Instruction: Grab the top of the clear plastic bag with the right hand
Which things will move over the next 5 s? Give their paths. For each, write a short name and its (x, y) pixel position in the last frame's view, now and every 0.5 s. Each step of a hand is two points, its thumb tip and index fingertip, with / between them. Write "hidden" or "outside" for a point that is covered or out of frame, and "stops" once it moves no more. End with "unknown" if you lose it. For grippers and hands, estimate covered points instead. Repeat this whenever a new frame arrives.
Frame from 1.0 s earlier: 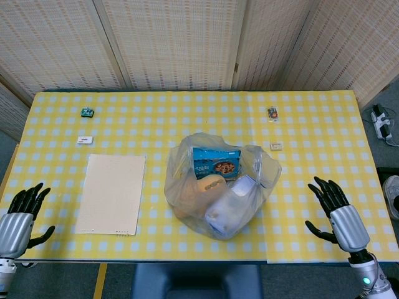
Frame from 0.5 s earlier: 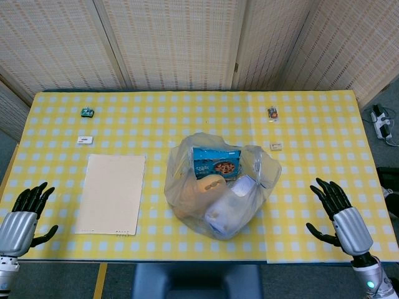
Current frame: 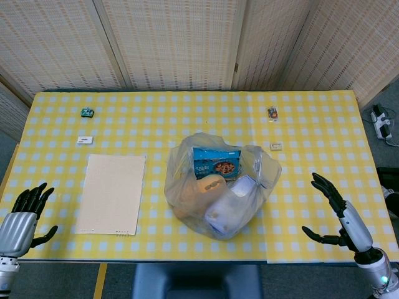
left robot hand: (57, 226)/(54, 188) (55, 226)/(51, 188) (53, 225)/(48, 186) (52, 225)/(46, 186) (50, 225)/(44, 186) (49, 226)/(43, 186) (48, 226)/(41, 186) (46, 226)/(39, 186) (44, 226)/(36, 186) stops
right robot hand: (302, 227)/(311, 182) (291, 228)/(280, 175) (280, 224)/(267, 176) (266, 217)/(254, 173) (248, 217)/(237, 169) (229, 210)/(218, 163) (210, 205)/(200, 159) (196, 201)/(186, 157) (180, 196)/(168, 156) (171, 185)/(159, 160) (188, 165)/(184, 170)

